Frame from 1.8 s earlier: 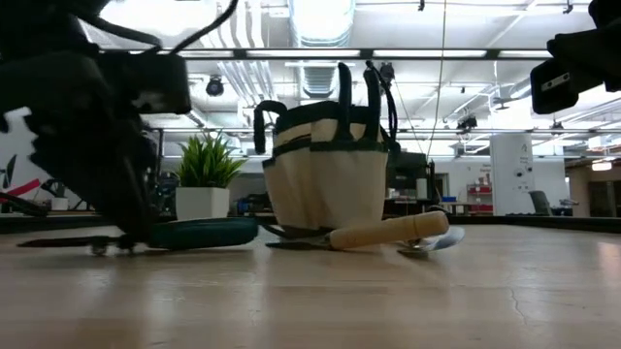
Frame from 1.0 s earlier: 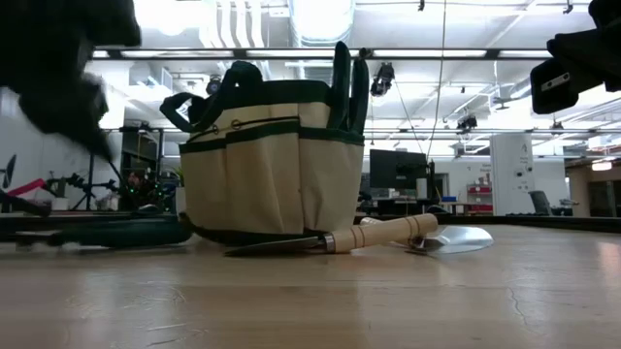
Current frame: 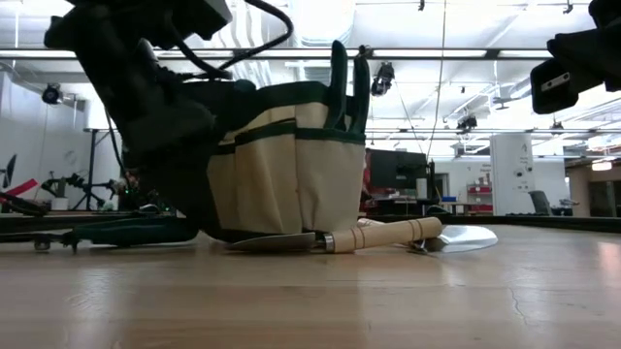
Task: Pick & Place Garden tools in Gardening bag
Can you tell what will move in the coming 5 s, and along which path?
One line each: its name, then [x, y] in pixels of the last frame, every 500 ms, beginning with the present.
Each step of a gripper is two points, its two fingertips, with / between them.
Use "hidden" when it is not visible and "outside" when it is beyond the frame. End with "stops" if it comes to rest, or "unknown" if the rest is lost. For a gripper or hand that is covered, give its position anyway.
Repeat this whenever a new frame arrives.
green-handled pruning shears: [85, 234] [89, 234] [126, 230] [148, 189] [149, 148] [153, 126] [162, 104] [177, 103] [197, 118] [202, 121] [197, 116]
robot's left gripper: [210, 227]/[216, 231] [195, 242]/[197, 253] [197, 245]/[196, 247] [192, 153]/[192, 153] [201, 75]/[201, 74] [207, 45]/[207, 45] [206, 30]/[206, 29] [212, 42]/[212, 42] [216, 57]/[217, 57] [234, 55]/[235, 55] [237, 31]/[238, 30]

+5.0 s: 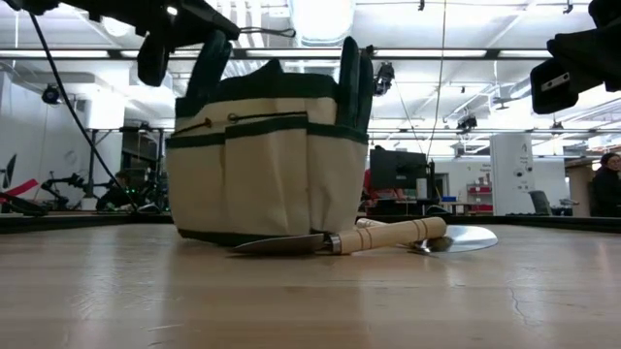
beige and green gardening bag: [267, 159] [260, 157] [255, 156] [251, 156] stops
green-handled pruning shears: [197, 116] [177, 90] [167, 81] [160, 77] [154, 76] [147, 76] [140, 81] [134, 95] [127, 110] [144, 135] [144, 141]
robot's left gripper: [237, 31]/[238, 30] outside outside outside outside outside outside outside outside [163, 38]/[163, 36] [170, 47]/[168, 36]

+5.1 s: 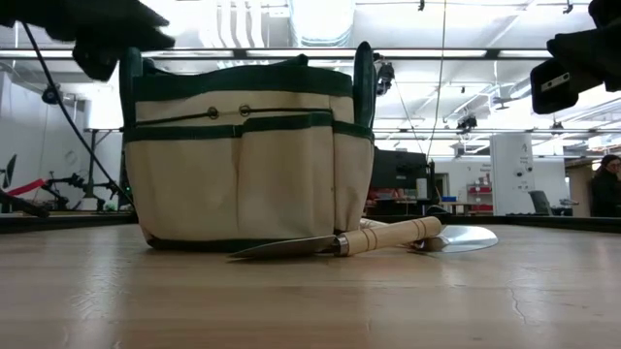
robot's left gripper: [172, 40]/[169, 21] [169, 0]/outside outside outside outside [75, 13]/outside [75, 21]/[45, 5] stops
robot's right gripper: [551, 44]/[551, 44] [551, 44]/[551, 44] [551, 44]/[551, 44] [551, 26]/[551, 26] [550, 22]/[550, 23] [539, 58]/[539, 58] [525, 113]/[522, 118] [494, 89]/[474, 103] [446, 170]/[429, 170] [413, 231]/[396, 218] [410, 257]/[395, 244]

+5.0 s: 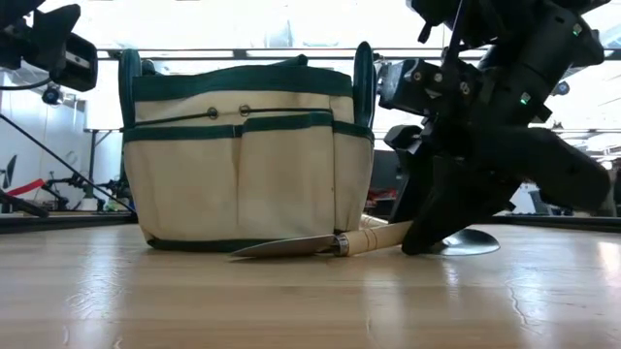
wooden-handled pointed trowel: [336, 240] [330, 219] [335, 183] [368, 96] [372, 55] [374, 60] [332, 61] [299, 26] hidden hidden hidden
robot's right gripper: [410, 257]/[395, 244] [414, 251]/[406, 247] [419, 187]/[410, 187] [461, 51]/[453, 64] [441, 17]/[442, 29] [434, 30]/[436, 44] [395, 31]/[399, 46] outside/[371, 12] outside outside outside

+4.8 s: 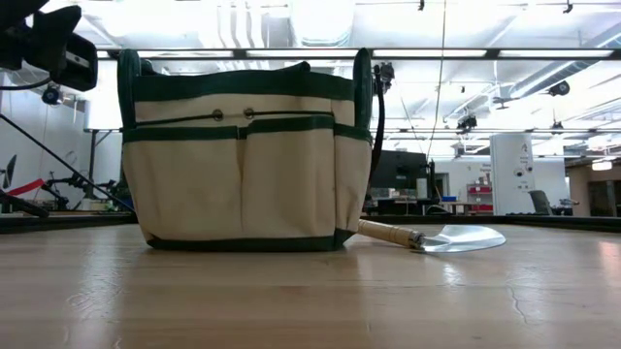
wooden-handled pointed trowel: hidden hidden hidden hidden hidden hidden hidden hidden [237, 2] [213, 12] [200, 12]
robot's left gripper: [76, 22]/[46, 7] outside outside outside outside outside outside outside outside outside outside
robot's right gripper: outside outside outside outside outside outside outside outside outside [340, 50]/[317, 101] outside/[368, 63]

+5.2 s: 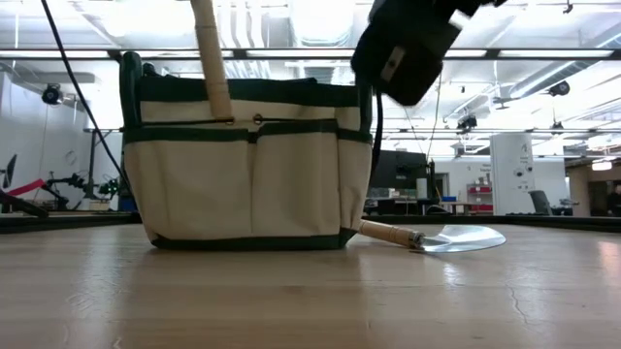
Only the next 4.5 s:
wooden-handled pointed trowel: [202, 8] [178, 56] [184, 103] [184, 118] [175, 116] [165, 115] [159, 114] stops
wooden-handled shiny wide trowel: [426, 237] [426, 237] [426, 237] [426, 236] [426, 236] [426, 235] [445, 219] [491, 178] [487, 90] hidden
robot's left gripper: outside [187, 8]/[187, 7] [195, 69]/[195, 68] [206, 62]/[202, 47] [218, 12]/outside outside outside outside outside outside
robot's right gripper: outside/[392, 14] [459, 125]/[442, 147] [409, 174]/[409, 179] [391, 206]/[395, 210] [389, 222]/[395, 225] [377, 251]/[383, 250] [402, 247]/[403, 246] [457, 192]/[455, 192] [446, 71]/[440, 75] outside

